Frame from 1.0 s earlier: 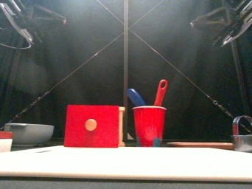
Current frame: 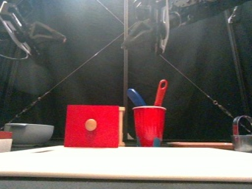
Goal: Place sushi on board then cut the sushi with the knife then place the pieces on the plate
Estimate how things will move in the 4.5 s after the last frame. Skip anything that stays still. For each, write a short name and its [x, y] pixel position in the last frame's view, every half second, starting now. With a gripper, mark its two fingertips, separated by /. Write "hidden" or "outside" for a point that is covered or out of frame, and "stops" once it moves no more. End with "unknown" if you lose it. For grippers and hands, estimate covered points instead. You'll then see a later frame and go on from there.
green toy sushi roll: hidden hidden hidden hidden hidden hidden hidden hidden [106, 95] [120, 73]
left gripper: [65, 38]/[64, 41] [64, 44]/[63, 47] [63, 50]/[61, 53] [61, 55]/[60, 58] [61, 58]/[60, 60] stops
right gripper: [122, 46]/[124, 48] [113, 63]/[119, 68] [104, 81]/[113, 87] [96, 95]/[108, 102] [94, 102]/[106, 108] [94, 107]/[107, 113] [92, 112]/[104, 116] [91, 108]/[101, 111] [102, 84]/[111, 87] [117, 60]/[126, 63]

